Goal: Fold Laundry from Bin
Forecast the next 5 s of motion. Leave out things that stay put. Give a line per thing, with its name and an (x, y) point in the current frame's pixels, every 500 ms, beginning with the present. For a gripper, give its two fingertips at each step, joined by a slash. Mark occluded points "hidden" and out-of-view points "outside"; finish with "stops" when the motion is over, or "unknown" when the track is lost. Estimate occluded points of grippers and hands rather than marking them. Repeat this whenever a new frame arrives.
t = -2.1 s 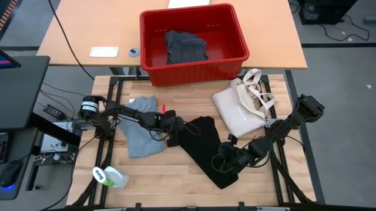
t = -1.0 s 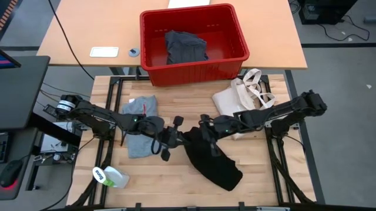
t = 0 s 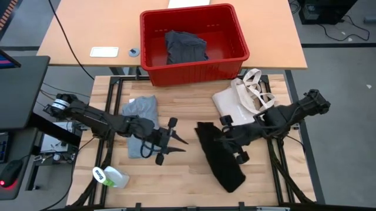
black T-shirt: (220, 156) (219, 161) (219, 165) (219, 170) (217, 171) (215, 172) (214, 172) (212, 172) (202, 169) (191, 168) (190, 166)
robot's left gripper: (188, 144)/(186, 150) (195, 136)/(195, 143) (199, 152)/(196, 158) (200, 153)/(197, 159) (204, 144)/(201, 150) (204, 142)/(201, 154) (203, 144)/(199, 153) (184, 154)/(184, 154) (158, 164)/(157, 164) (140, 169)/(140, 170) (139, 168)/(139, 168)
robot's right gripper: (218, 146)/(217, 145) (221, 162)/(221, 161) (224, 166)/(224, 165) (223, 163)/(222, 162) (217, 157)/(217, 157) (206, 156)/(205, 155) (201, 158)/(201, 158) (201, 154)/(201, 151) (194, 157)/(192, 149) (199, 147)/(196, 140) (200, 144)/(198, 137)

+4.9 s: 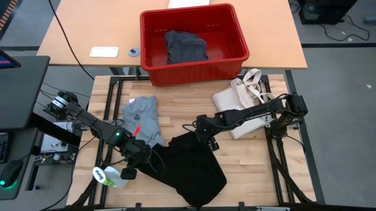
black T-shirt: (190, 166) (189, 166) (185, 139) (192, 113) (191, 116) (189, 125) (189, 129) (191, 130) (191, 130) (189, 128) (187, 123)
robot's left gripper: (139, 168)/(139, 169) (140, 165)/(140, 165) (152, 112)/(152, 113) (150, 72)/(150, 72) (155, 98)/(155, 98) (146, 109)/(146, 110) (142, 114)/(142, 115) (142, 115)/(142, 115) (142, 115)/(142, 115) (144, 116)/(144, 117) (141, 98)/(141, 99)
robot's right gripper: (200, 142)/(198, 135) (203, 142)/(203, 141) (212, 124)/(211, 124) (227, 90)/(228, 90) (211, 138)/(211, 137) (211, 152)/(211, 148) (218, 153)/(217, 146) (212, 155)/(210, 147) (210, 157)/(207, 149) (219, 161)/(219, 161) (233, 134)/(233, 134)

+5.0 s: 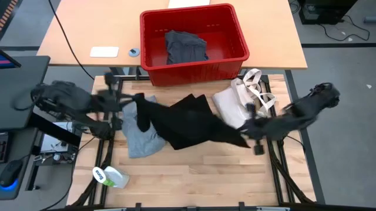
black T-shirt: (187, 123) (186, 121) (196, 120) (214, 104) (218, 123) (216, 151) (201, 185) (195, 190) (197, 166) (199, 161) (200, 163)
robot's left gripper: (141, 98)/(141, 99) (116, 75)/(117, 76) (104, 64)/(104, 65) (62, 37)/(62, 40) (122, 57)/(123, 60) (137, 118)/(136, 121) (86, 203)/(84, 208) (30, 153)/(30, 158) (147, 120)/(149, 122) (197, 101)/(198, 102) (206, 109)/(206, 110)
robot's right gripper: (233, 134)/(233, 134) (253, 131)/(253, 131) (295, 121)/(294, 119) (353, 84)/(352, 81) (344, 102)/(343, 100) (313, 153)/(311, 151) (366, 199)/(362, 196) (375, 165)/(374, 162) (250, 129)/(251, 127) (239, 115)/(239, 115) (226, 117)/(226, 117)

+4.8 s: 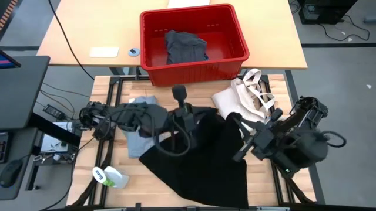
black T-shirt: (201, 161) (200, 165) (199, 168) (198, 168) (198, 163) (197, 155) (198, 152) stops
robot's left gripper: (210, 109)/(210, 110) (202, 123)/(201, 124) (190, 129)/(190, 129) (195, 130)/(195, 131) (184, 102)/(184, 103) (176, 74)/(177, 75) (171, 72)/(177, 84) (166, 87)/(169, 100) (151, 130)/(152, 143) (142, 149)/(145, 162) (138, 156)/(142, 166)
robot's right gripper: (232, 116)/(233, 115) (214, 131)/(215, 131) (207, 151)/(207, 151) (222, 143)/(222, 142) (216, 124)/(216, 124) (217, 98)/(218, 96) (224, 96)/(229, 86) (242, 101)/(249, 92) (213, 113)/(219, 103) (200, 130)/(205, 120) (203, 147)/(206, 136)

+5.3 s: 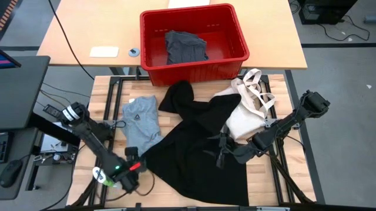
black T-shirt: (199, 149) (199, 149) (200, 149) (201, 149) (203, 149) (205, 149) (205, 149) (206, 150) (209, 151) (213, 151) (216, 152)
robot's left gripper: (139, 161)/(139, 171) (144, 158)/(142, 164) (145, 160)/(144, 163) (157, 166)/(157, 166) (171, 156)/(171, 157) (177, 162)/(177, 162) (182, 168)/(182, 168) (176, 177)/(176, 177) (172, 173)/(172, 173) (166, 165)/(164, 170) (172, 138)/(171, 142)
robot's right gripper: (203, 150)/(206, 138) (203, 152)/(206, 140) (204, 153)/(206, 141) (202, 163)/(203, 150) (177, 172)/(182, 160) (176, 170)/(184, 160) (177, 167)/(185, 158) (178, 170)/(183, 163) (178, 181)/(178, 181) (206, 202)/(206, 201) (219, 203)/(219, 203)

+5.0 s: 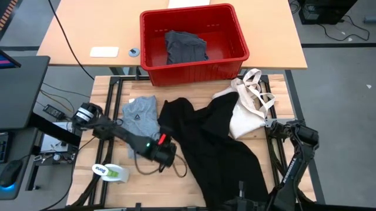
black T-shirt: (216, 152) (215, 152) (215, 152) (214, 153) (205, 152) (188, 153) (174, 161) (179, 161) (186, 145) (186, 118) (186, 92)
robot's left gripper: (172, 138)/(171, 142) (171, 129)/(169, 133) (169, 129)/(167, 132) (172, 127)/(172, 127) (156, 99)/(156, 99) (132, 90)/(132, 90) (134, 92)/(134, 92) (150, 105)/(150, 106) (154, 72)/(154, 72) (146, 28)/(146, 28) outside
robot's right gripper: (219, 203)/(219, 203) (217, 200)/(217, 200) (216, 200)/(216, 200) (221, 209)/(221, 208) outside outside outside outside (223, 170)/(223, 170) (234, 105)/(234, 104) (260, 60)/(260, 60)

